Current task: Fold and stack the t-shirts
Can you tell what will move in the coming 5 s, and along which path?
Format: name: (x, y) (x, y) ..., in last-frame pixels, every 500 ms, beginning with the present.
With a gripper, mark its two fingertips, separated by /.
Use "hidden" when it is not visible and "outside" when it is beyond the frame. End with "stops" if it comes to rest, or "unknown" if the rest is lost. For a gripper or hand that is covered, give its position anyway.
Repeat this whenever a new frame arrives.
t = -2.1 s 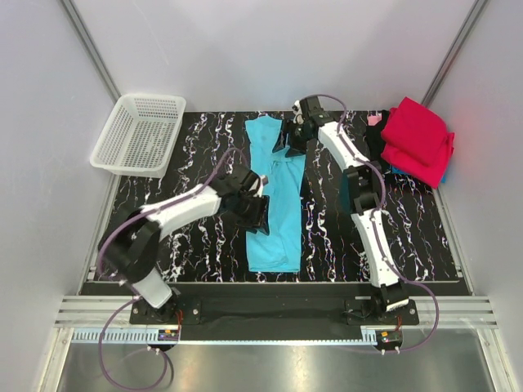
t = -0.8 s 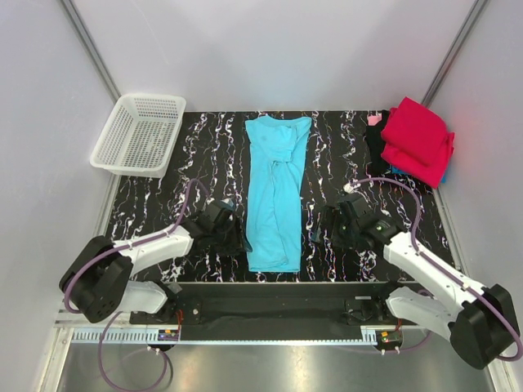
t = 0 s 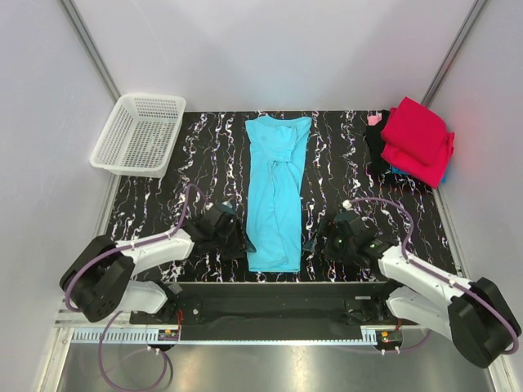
robot's left gripper: (244, 255)/(255, 250) (242, 261)/(252, 257) (247, 264)/(252, 262) (252, 265)/(255, 264) (252, 266)/(252, 266) (248, 269)/(248, 269) (246, 271)/(246, 271) (244, 273)/(244, 273) (249, 266)/(249, 266) (248, 258)/(248, 258) (251, 228)/(251, 228)
robot's right gripper: (305, 248)/(324, 255) (286, 252)/(301, 258) (282, 262)/(296, 266) (292, 267)/(293, 267) (292, 267)/(292, 267) (299, 274)/(299, 274) (300, 277)/(300, 277) (301, 277)/(301, 277) (302, 273)/(302, 273) (303, 264)/(303, 264) (307, 233)/(307, 233)

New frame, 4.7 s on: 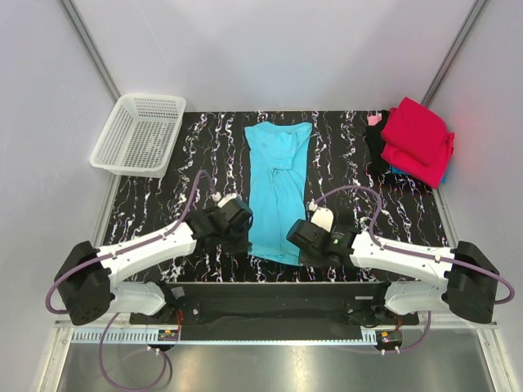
turquoise t-shirt: (277, 193) (279, 181) (279, 172) (279, 170) (279, 170) (279, 169) (279, 169) (279, 169) (279, 170) stops
robot's left gripper: (249, 248)/(249, 248) (251, 215)/(251, 215) (252, 174)/(255, 173) (238, 169)/(256, 165) (223, 172)/(242, 165) (242, 214)/(258, 206) (250, 217)/(265, 210) (254, 213)/(268, 205) (250, 215)/(255, 212) (248, 216)/(256, 213) (252, 216)/(252, 216)
robot's right gripper: (303, 259)/(303, 259) (309, 218)/(309, 218) (299, 175)/(299, 175) (304, 165)/(314, 167) (311, 172)/(322, 175) (308, 199)/(320, 202) (303, 217)/(316, 220) (301, 207)/(312, 210) (303, 207)/(311, 209) (302, 213)/(309, 216) (305, 220)/(305, 220)

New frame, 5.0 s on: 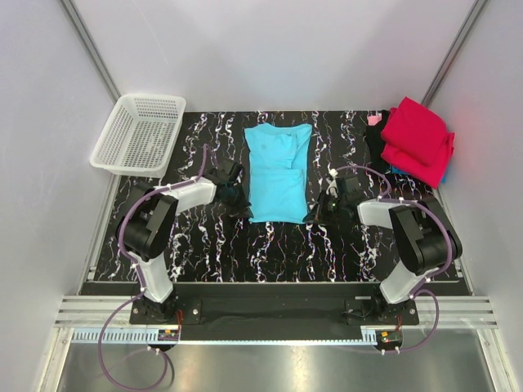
turquoise t-shirt: (278, 173) (282, 192) (281, 202) (281, 205) (279, 199) (281, 195) (281, 190) stops
robot's left gripper: (252, 216)/(252, 216) (251, 236)/(251, 236) (248, 255)/(248, 255) (245, 230)/(245, 230) (239, 197)/(239, 197) (254, 176)/(254, 176) (241, 172)/(252, 169) (239, 162)/(251, 158) (252, 168)/(264, 164) (257, 178)/(269, 174) (258, 175)/(270, 171)
robot's right gripper: (305, 220)/(305, 220) (308, 240)/(308, 240) (314, 258)/(314, 258) (318, 232)/(318, 232) (311, 192)/(311, 192) (316, 177)/(316, 177) (309, 168)/(312, 169) (309, 163)/(313, 164) (298, 157)/(300, 157) (298, 166)/(298, 166) (295, 171)/(296, 171)

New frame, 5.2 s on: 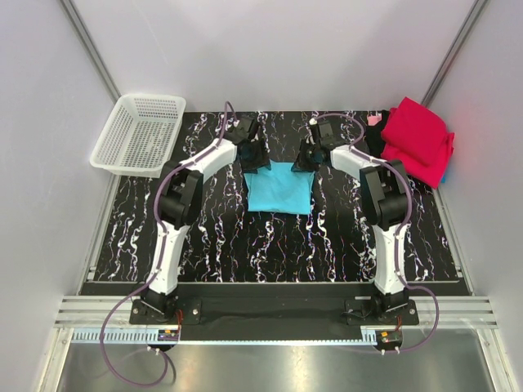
robot's left gripper: (257, 171)/(269, 168) (245, 172)/(256, 166) (238, 177)/(249, 171) (252, 181)/(264, 176) (259, 197)/(271, 192) (257, 204)/(269, 199) (246, 208)/(259, 204) (245, 209)/(258, 205) (231, 198)/(246, 196) (236, 208)/(251, 205) (239, 215)/(253, 212)
robot's right gripper: (293, 170)/(294, 170) (301, 170)/(302, 170) (304, 168)/(306, 169) (305, 175)/(307, 175) (295, 194)/(297, 194) (295, 208)/(296, 208) (299, 213)/(301, 214) (302, 214)/(304, 215) (308, 210)/(324, 215) (308, 188)/(322, 195) (298, 192)/(308, 200)

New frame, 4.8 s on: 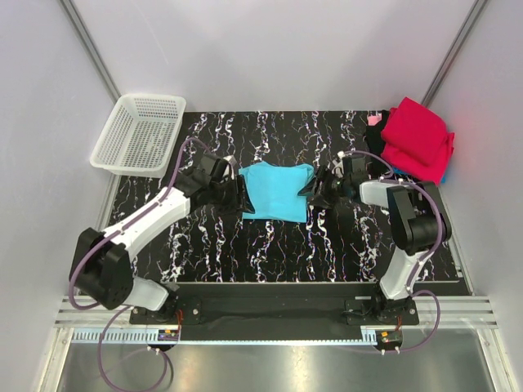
turquoise t-shirt: (276, 192) (275, 192) (275, 190) (275, 190) (273, 191) (270, 194) (285, 191) (304, 176) (331, 156) (386, 132) (422, 141)
robot's left gripper: (240, 214)/(254, 210) (237, 218)/(250, 215) (233, 215)/(247, 211) (232, 215)/(246, 211) (230, 215)/(244, 211) (229, 215)/(243, 211) (227, 216)/(241, 212) (226, 215)/(240, 211) (224, 215)/(238, 211) (223, 220)/(237, 216) (222, 227)/(236, 223)
robot's right gripper: (300, 193)/(310, 202) (296, 189)/(304, 197) (296, 186)/(304, 193) (298, 180)/(307, 186) (296, 184)/(302, 189) (296, 196)/(296, 196) (311, 191)/(311, 191) (328, 159)/(328, 159) (348, 143)/(348, 143) (395, 115)/(395, 115) (462, 138)/(462, 138)

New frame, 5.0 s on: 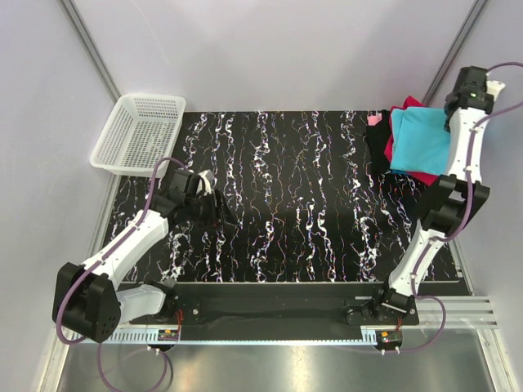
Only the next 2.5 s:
turquoise t-shirt: (422, 141) (429, 155) (432, 156) stops
robot's left gripper: (222, 227)/(236, 223) (223, 227)/(237, 223) (223, 226)/(237, 222) (222, 226)/(237, 222) (217, 228)/(239, 221) (205, 220)/(232, 216)
robot's right gripper: (463, 138)/(463, 138) (435, 147)/(452, 156) (413, 127)/(433, 139) (337, 145)/(360, 153) (317, 177)/(342, 182) (312, 188)/(337, 192)

